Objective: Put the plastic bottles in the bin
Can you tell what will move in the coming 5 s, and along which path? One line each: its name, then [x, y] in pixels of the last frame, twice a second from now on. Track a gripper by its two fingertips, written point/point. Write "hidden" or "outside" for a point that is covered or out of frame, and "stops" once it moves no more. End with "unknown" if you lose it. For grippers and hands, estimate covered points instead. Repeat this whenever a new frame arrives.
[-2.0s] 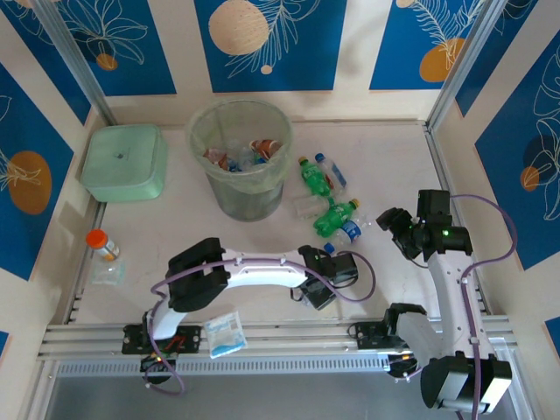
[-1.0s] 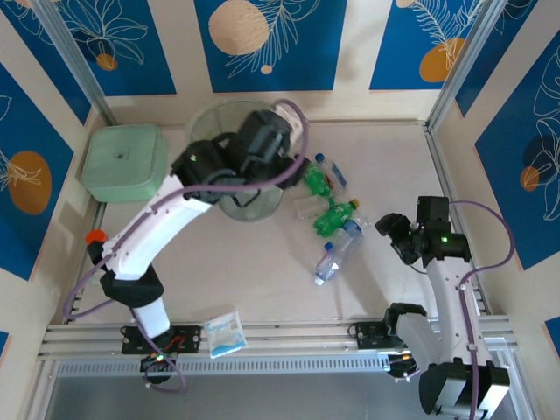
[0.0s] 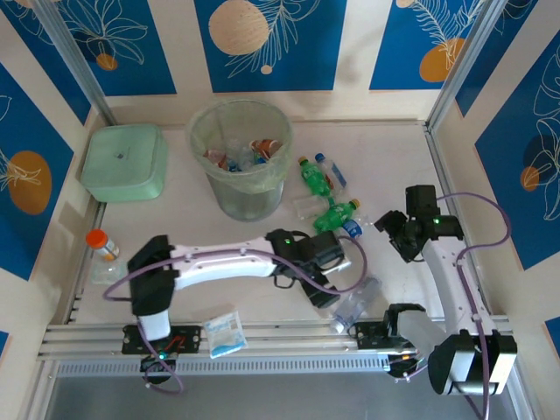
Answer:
clear bottle with white cap: [355, 304] [352, 302] [346, 294] [339, 284] [286, 171] [251, 123] [248, 124] [252, 130] stops
robot's left gripper: [311, 265]/[329, 295] [342, 274]/[359, 304] [333, 286]/[347, 307] [332, 278]/[343, 295] [304, 162]/[323, 179] [234, 104]/[255, 112] [222, 110]/[248, 118] [216, 108]/[245, 117] [245, 96]/[259, 98] [265, 99]/[271, 99] [268, 102]/[271, 102]
robot's right gripper: [383, 229]/[401, 249] [389, 233]/[405, 254] [391, 235]/[406, 256] [394, 234]/[408, 256] [393, 233]/[407, 254] [385, 235]/[399, 255] [382, 234]/[396, 254] [380, 232]/[395, 251] [370, 232]/[385, 247] stops

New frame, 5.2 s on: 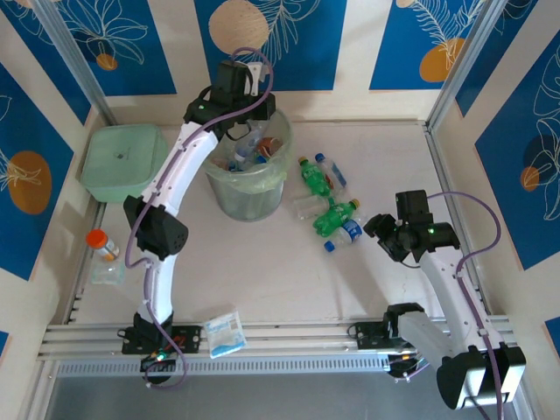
clear bottle with white cap: [251, 136] [249, 138] [244, 146] [243, 149] [242, 150] [242, 150] [242, 150] [242, 150] [242, 150] [236, 152] [233, 153]
round clear bottle with blue label and cap: [348, 233] [348, 233] [348, 233] [348, 233] [349, 233] [353, 236] [357, 222] [337, 149] [283, 120] [262, 138] [243, 154]
robot's left gripper: [267, 103]/[271, 103] [270, 108]/[274, 108] [239, 92]/[261, 93] [218, 195]/[245, 204] [203, 229]/[231, 237] [208, 241]/[235, 248] [210, 243]/[236, 248] [209, 241]/[234, 245] [205, 241]/[230, 244] stops
robot's right gripper: [372, 231]/[387, 246] [373, 230]/[389, 244] [360, 233]/[380, 249] [345, 223]/[366, 237] [345, 223]/[363, 237] [347, 230]/[364, 242] [351, 216]/[366, 227] [329, 139]/[345, 148] [275, 111]/[291, 116] [253, 103]/[271, 108] [255, 115]/[276, 120]

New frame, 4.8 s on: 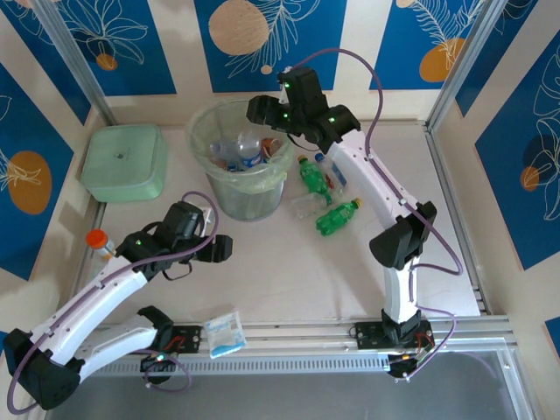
round clear bottle with blue label and cap: [249, 149] [235, 162] [236, 162] [247, 161] stops
green bottle with yellow cap: [338, 217] [338, 217] [338, 217] [338, 217] [338, 217] [338, 217] [338, 217] [341, 206] [339, 181] [311, 123] [274, 105]
robot's left gripper: [203, 242]/[227, 245] [200, 241]/[224, 244] [212, 239]/[236, 246] [259, 230]/[283, 249] [278, 220]/[301, 243] [237, 227]/[262, 246] [208, 230]/[237, 241] [203, 231]/[231, 241] [203, 235]/[231, 243] [206, 239]/[233, 247] [210, 241]/[236, 248]
robot's right gripper: [252, 111]/[274, 116] [267, 110]/[288, 115] [306, 136]/[327, 143] [375, 190]/[392, 205] [360, 207]/[379, 222] [339, 206]/[357, 219] [335, 209]/[351, 221] [335, 215]/[349, 225] [336, 172]/[351, 183] [299, 113]/[316, 120] [263, 99]/[280, 104]

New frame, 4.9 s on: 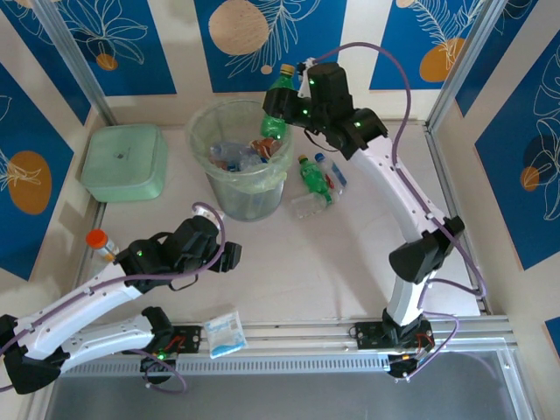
green bottle with yellow cap: [278, 104] [256, 117] [246, 130] [253, 129] stops
robot's left gripper: [210, 240]/[235, 248] [211, 240]/[237, 248] [213, 241]/[237, 249] [221, 238]/[244, 247] stops
robot's right gripper: [268, 101]/[286, 106] [255, 106]/[277, 110] [277, 117]/[300, 121] [334, 163]/[354, 172] [341, 177]/[361, 189] [336, 161]/[357, 171] [330, 164]/[351, 171] [327, 172]/[347, 178] [324, 179]/[344, 183] [330, 185]/[346, 188] [337, 178]/[358, 184]

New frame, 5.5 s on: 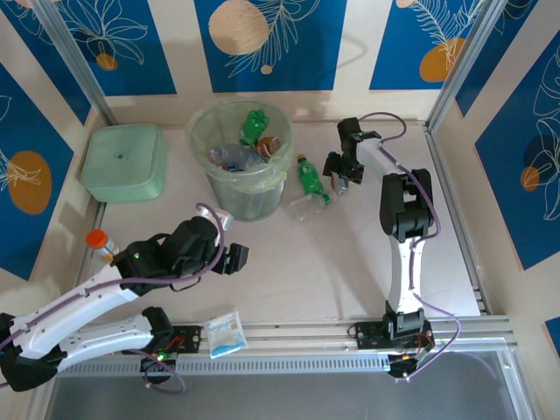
square clear bottle with red flower and blue cap: [338, 174] [339, 173] [346, 178] [323, 187] [302, 198] [283, 210] [271, 217] [265, 208] [241, 169] [224, 129] [227, 120]
robot's left gripper: [218, 239]/[244, 249] [220, 240]/[245, 250] [222, 235]/[248, 245] [229, 202]/[257, 211] [241, 189]/[273, 197] [246, 185]/[270, 188] [251, 183]/[268, 184] [258, 184]/[265, 183] [214, 130]/[223, 130] [202, 97]/[212, 95] [210, 96]/[220, 95]
robot's right gripper: [331, 176]/[350, 180] [332, 178]/[347, 181] [339, 183]/[351, 186] [329, 186]/[342, 187] [286, 219]/[297, 213] [278, 223]/[288, 215] [269, 230]/[278, 221] [266, 230]/[279, 218] [291, 208]/[314, 199] [299, 219]/[320, 213] [304, 220]/[325, 215]

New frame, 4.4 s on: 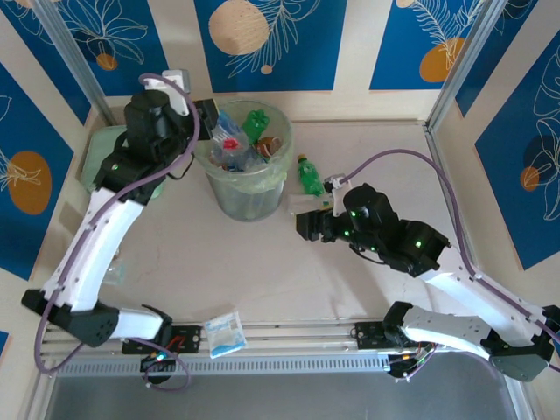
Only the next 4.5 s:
square clear bottle with red flower and blue cap: [223, 131] [226, 122] [226, 122] [223, 132] [220, 144] stops
robot's left gripper: [199, 103]/[209, 102] [210, 97]/[219, 96] [213, 98]/[222, 97] [209, 107]/[220, 106] [201, 104]/[223, 101] [208, 109]/[210, 109] [209, 145]/[214, 145] [207, 200]/[215, 201] [206, 219]/[220, 219] [207, 216]/[222, 216]
robot's right gripper: [299, 216]/[321, 210] [302, 221]/[323, 216] [307, 218]/[328, 215] [311, 218]/[332, 215] [310, 219]/[331, 216] [313, 216]/[334, 214] [351, 196]/[373, 209] [343, 181]/[364, 194] [312, 169]/[334, 175] [305, 179]/[326, 184]

